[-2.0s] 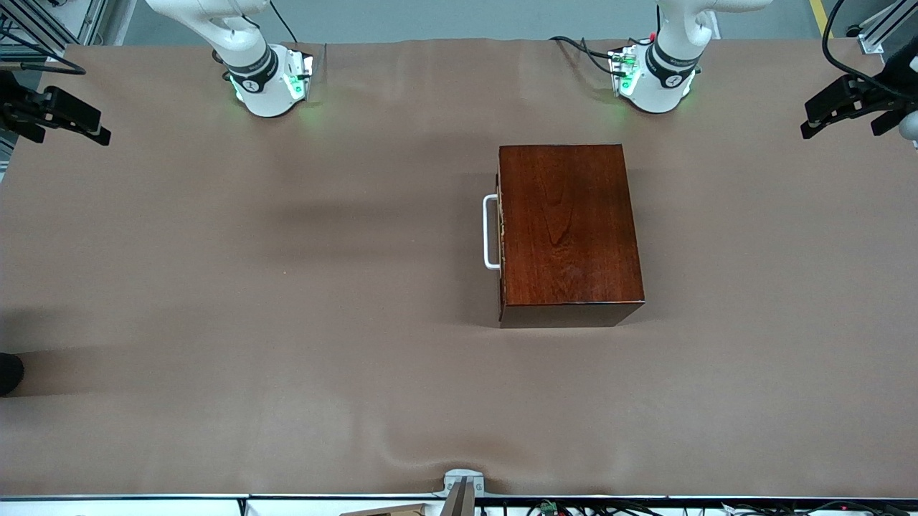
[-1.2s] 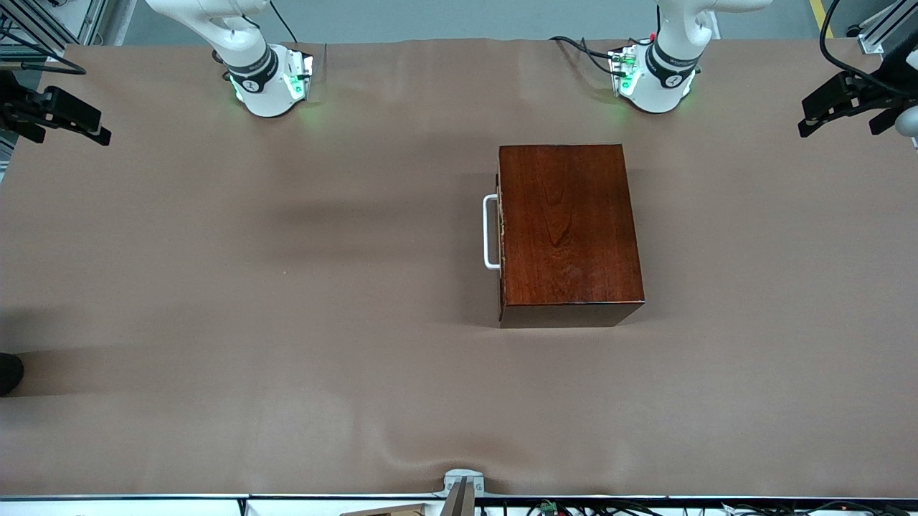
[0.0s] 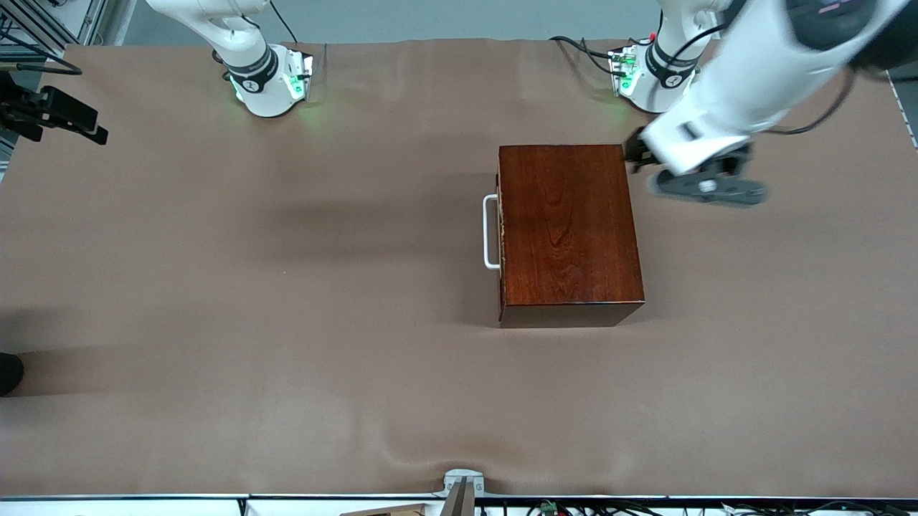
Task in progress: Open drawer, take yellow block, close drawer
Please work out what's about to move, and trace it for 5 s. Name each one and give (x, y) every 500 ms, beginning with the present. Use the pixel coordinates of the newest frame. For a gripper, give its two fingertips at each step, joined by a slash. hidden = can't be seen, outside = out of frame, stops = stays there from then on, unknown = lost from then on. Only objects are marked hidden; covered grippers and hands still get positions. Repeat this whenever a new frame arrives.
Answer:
wooden drawer with white handle: (556, 234) (556, 234) (556, 234) (556, 234) (556, 234) (556, 234) (556, 234) (551, 234) (538, 234) (530, 234) (523, 234)
robot's left gripper: (639, 168)/(699, 176) (536, 194)/(589, 200) (458, 202)/(505, 200) (445, 209)/(489, 204) (445, 212)/(485, 207) (454, 220)/(492, 216) (448, 224)/(486, 221) (443, 225)/(481, 222) (429, 223)/(467, 221) (419, 222)/(457, 221) (415, 224)/(454, 221)

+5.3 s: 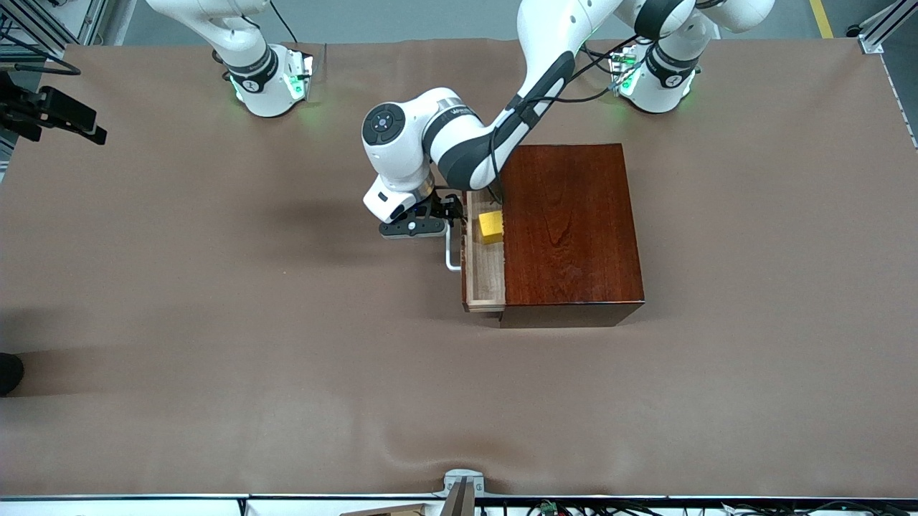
wooden drawer with white handle: (519, 234) (515, 234) (507, 234) (499, 234) stops
yellow block: (492, 226) (487, 226) (479, 226) (472, 226) stops
robot's left gripper: (410, 226)/(449, 223) (404, 227)/(443, 225) (399, 227)/(438, 225) (388, 223)/(428, 222) (390, 218)/(430, 217) (406, 192)/(456, 187) (552, 183)/(614, 174) (678, 196)/(742, 189) (773, 206)/(837, 197) (804, 207)/(866, 199) (822, 200)/(886, 191)
robot's right gripper: (42, 135)/(102, 138) (20, 140)/(84, 148) (32, 165)/(95, 173) (26, 210)/(86, 221) (38, 206)/(92, 225) (102, 189)/(144, 218) (232, 159)/(265, 199) (347, 171)/(366, 216) (421, 184)/(433, 227) (445, 203)/(451, 245) (458, 201)/(464, 242)

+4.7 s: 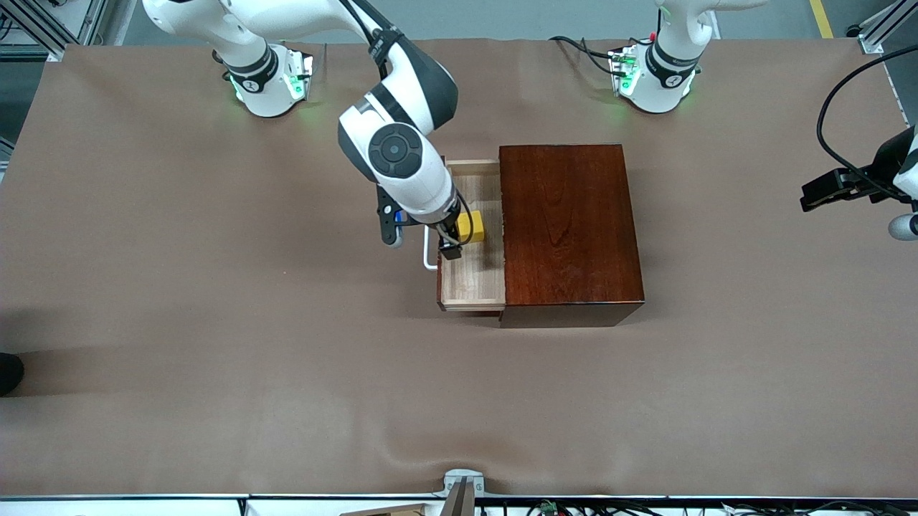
yellow block: (470, 226) (470, 226) (470, 226) (470, 224) (454, 225) (437, 226) (385, 233) (290, 250) (219, 263) (167, 268) (156, 269)
robot's left gripper: (807, 206)/(869, 197) (830, 197)/(895, 190) (832, 197)/(897, 190) (847, 191)/(916, 184) (850, 189)/outside (854, 189)/outside (855, 188)/outside (849, 188)/outside (849, 186)/outside (857, 164)/outside (848, 170)/outside
robot's right gripper: (451, 206)/(457, 247) (464, 199)/(470, 239) (463, 200)/(470, 238) (466, 212)/(470, 234) (468, 215)/(471, 238) (443, 216)/(445, 242) (377, 212)/(385, 239) (269, 244)/(286, 266) (204, 257)/(226, 270) (147, 270)/(171, 276) (131, 269)/(154, 273)

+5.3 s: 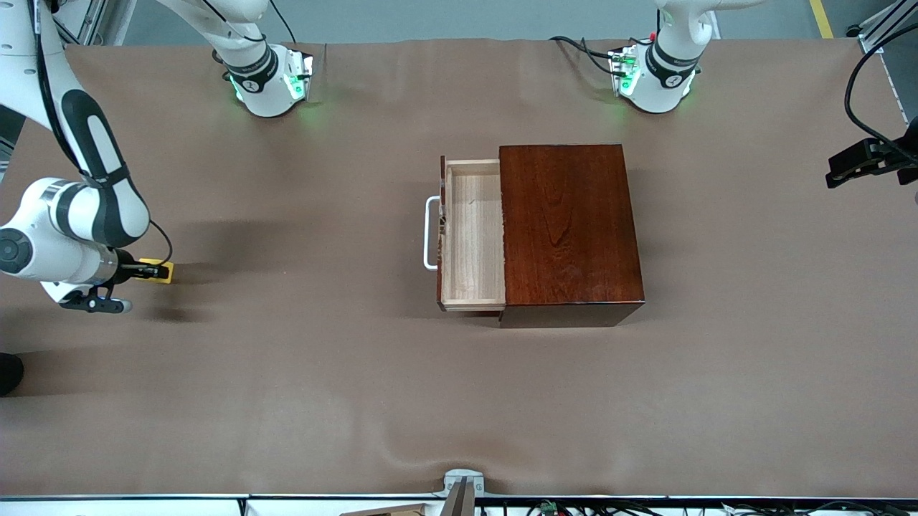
robot's left gripper: (832, 182)/(899, 178) (830, 184)/(897, 180) (829, 185)/(896, 181) (828, 186)/(895, 182) (827, 186)/(894, 183) (827, 186)/(893, 183) (826, 187)/(892, 184) (826, 188)/(893, 184) (814, 185)/(880, 184) (726, 178)/(786, 177) (535, 191)/(588, 180)
robot's right gripper: (140, 271)/(162, 273) (137, 269)/(164, 271) (121, 263)/(159, 267) (85, 260)/(133, 261) (55, 232)/(111, 231) (46, 172)/(110, 166) (52, 147)/(115, 146) (63, 149)/(123, 150) stops

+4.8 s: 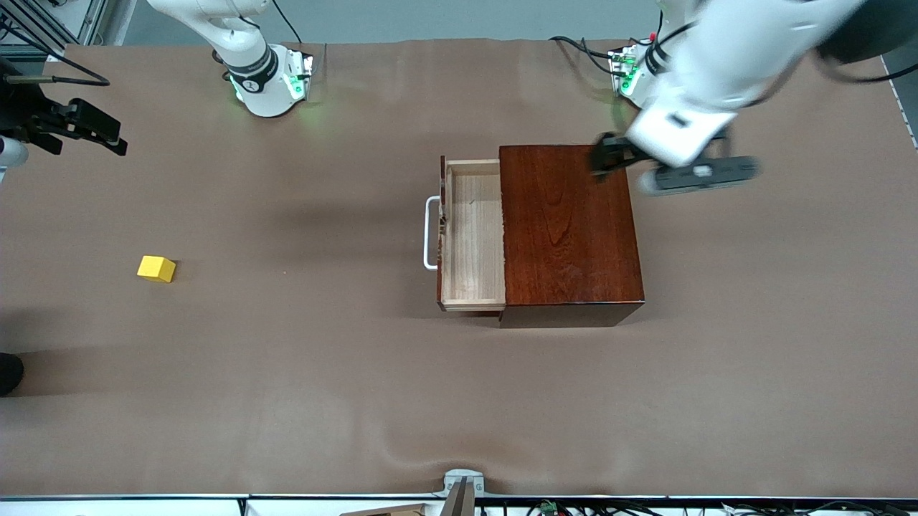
wooden drawer with white handle: (498, 234) (498, 234) (498, 234) (498, 234) (498, 234) (500, 235) (514, 235) (531, 234) (550, 234) stops
robot's left gripper: (596, 179)/(651, 172) (455, 215)/(500, 196) (407, 236)/(437, 205) (391, 228)/(412, 198) (400, 245)/(419, 215) (403, 248)/(420, 217) (418, 260)/(431, 227) (437, 263)/(449, 227) (460, 265)/(469, 228) (470, 265)/(478, 228) (462, 263)/(473, 225)

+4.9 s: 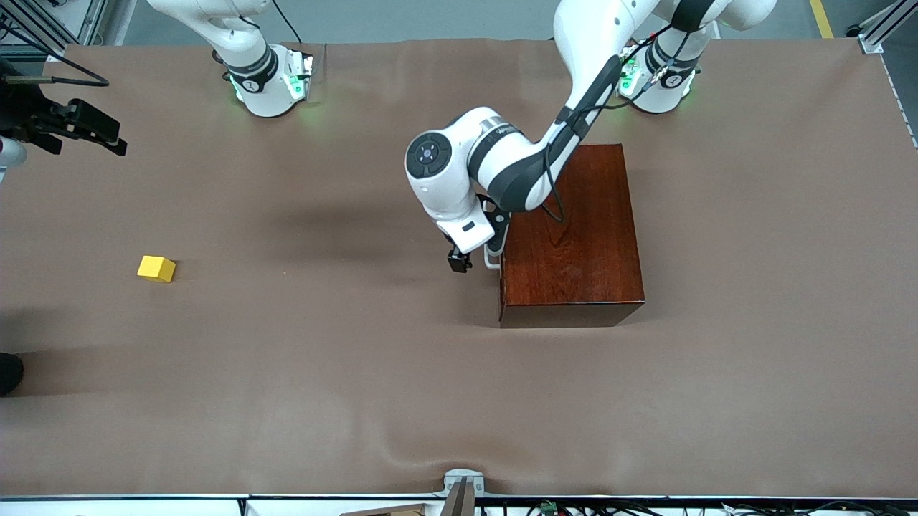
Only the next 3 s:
robot's left gripper: (467, 264)/(476, 227) (473, 252)/(495, 213) (589, 259)/(624, 220) (696, 236)/(746, 208) (768, 185)/(827, 171) (778, 148)/(840, 141) (789, 140)/(854, 134)

